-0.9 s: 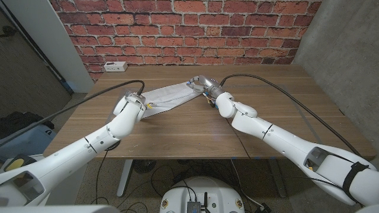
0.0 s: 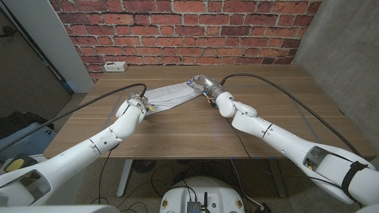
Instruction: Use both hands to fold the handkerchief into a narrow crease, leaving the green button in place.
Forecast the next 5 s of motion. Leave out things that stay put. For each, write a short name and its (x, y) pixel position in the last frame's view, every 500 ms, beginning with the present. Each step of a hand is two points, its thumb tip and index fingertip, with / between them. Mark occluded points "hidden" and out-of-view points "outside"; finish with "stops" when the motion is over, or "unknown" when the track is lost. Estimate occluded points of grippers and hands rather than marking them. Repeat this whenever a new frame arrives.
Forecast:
left robot hand: (139, 102)/(134, 96) (142, 101)/(136, 96) (140, 104)/(135, 98) (141, 102)/(137, 97) (142, 100)/(138, 96) (143, 98)/(141, 94) (147, 93)/(145, 89) (149, 88)/(148, 84) (153, 84)/(153, 80) (159, 82)/(159, 78) (166, 80)/(166, 76)
right robot hand: (187, 83)/(189, 82) (187, 83)/(189, 82) (187, 83)/(189, 82) (184, 88)/(186, 86) (182, 93)/(183, 91) (180, 98)/(181, 96) (179, 102)/(178, 99) stops

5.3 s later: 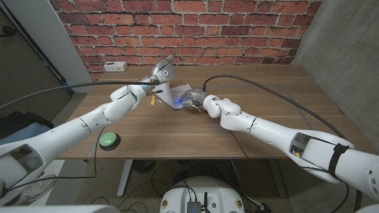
white handkerchief: (174, 95) (176, 95) (179, 93) (181, 93) (184, 93) stops
left robot hand: (169, 79)/(171, 75) (176, 79)/(177, 75) (184, 79)/(185, 75) (189, 80)/(189, 75) (194, 80)/(194, 76) (194, 78)/(195, 73) (194, 77)/(196, 69) (194, 75)/(197, 66) (189, 75)/(192, 65) (185, 75)/(186, 65) (182, 74)/(181, 65)
right robot hand: (182, 104)/(180, 101) (184, 104)/(182, 101) (185, 104)/(183, 100) (185, 103)/(183, 100) (186, 103)/(184, 99) (191, 99)/(190, 96) (197, 96)/(196, 92) (202, 92)/(203, 88) (205, 87)/(206, 83) (208, 84)/(208, 79) (209, 82)/(207, 76)

